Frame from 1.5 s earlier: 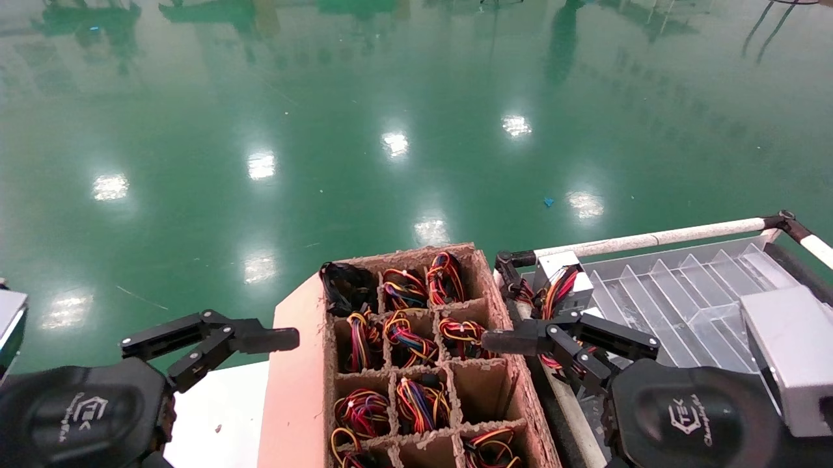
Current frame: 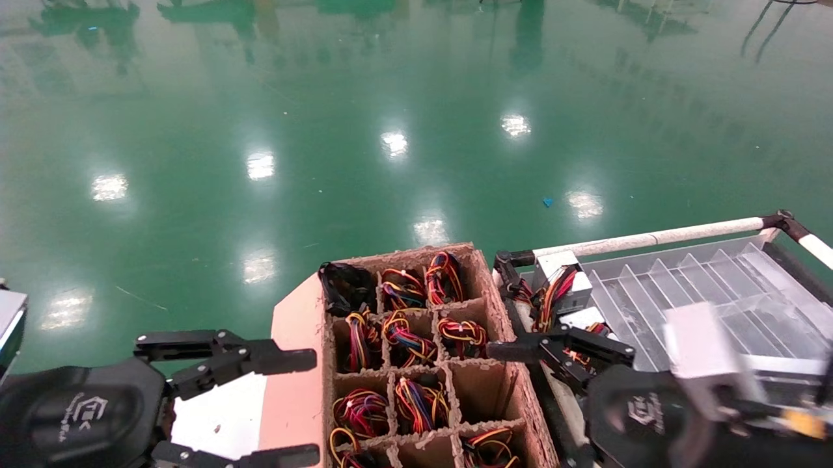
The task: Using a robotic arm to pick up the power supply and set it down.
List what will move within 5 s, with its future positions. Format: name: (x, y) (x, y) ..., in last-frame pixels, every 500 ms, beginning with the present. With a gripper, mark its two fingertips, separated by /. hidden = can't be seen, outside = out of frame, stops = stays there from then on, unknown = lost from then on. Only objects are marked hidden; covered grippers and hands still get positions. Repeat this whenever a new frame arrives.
grey power supply with coloured wires: (466, 347) (466, 347) (466, 347) (466, 347) (466, 347) (468, 327) (471, 293) (489, 262) (576, 251) (681, 277) (670, 331)
robot's left gripper: (309, 457)/(310, 353) (320, 423)/(320, 377) (322, 404)/(322, 394) (322, 403)/(322, 395) (321, 415)/(321, 384) (313, 447)/(313, 359) outside/(301, 341) outside/(297, 337) stops
robot's right gripper: (481, 463)/(489, 367) (467, 406)/(481, 341) (464, 371)/(476, 320) (456, 354)/(465, 319) (458, 341)/(461, 327) (459, 322)/(460, 317) (463, 269)/(464, 264) (503, 191)/(505, 185) (608, 157)/(611, 150) (732, 210)/(735, 202) (745, 305)/(747, 297)

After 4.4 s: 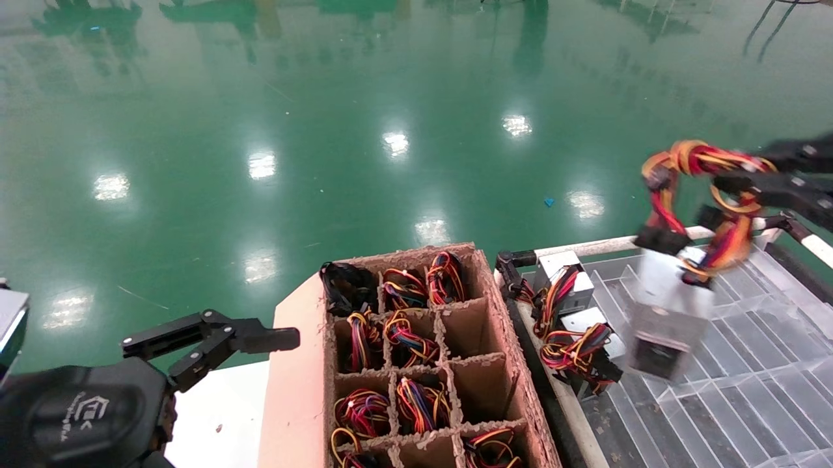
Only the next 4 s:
grey power supply with coloured wires: (683, 266) (672, 320) (661, 374) (651, 405) (642, 402) (633, 398) (628, 403) (624, 414) (620, 425)
robot's right gripper: (716, 190)/(719, 182) (750, 290)/(752, 282) (710, 342)/(710, 335) (658, 365)/(657, 357) (636, 366)/(636, 358) (637, 362)/(637, 355) (656, 369)/(656, 363) (660, 367)/(660, 359) (661, 374)/(660, 352)

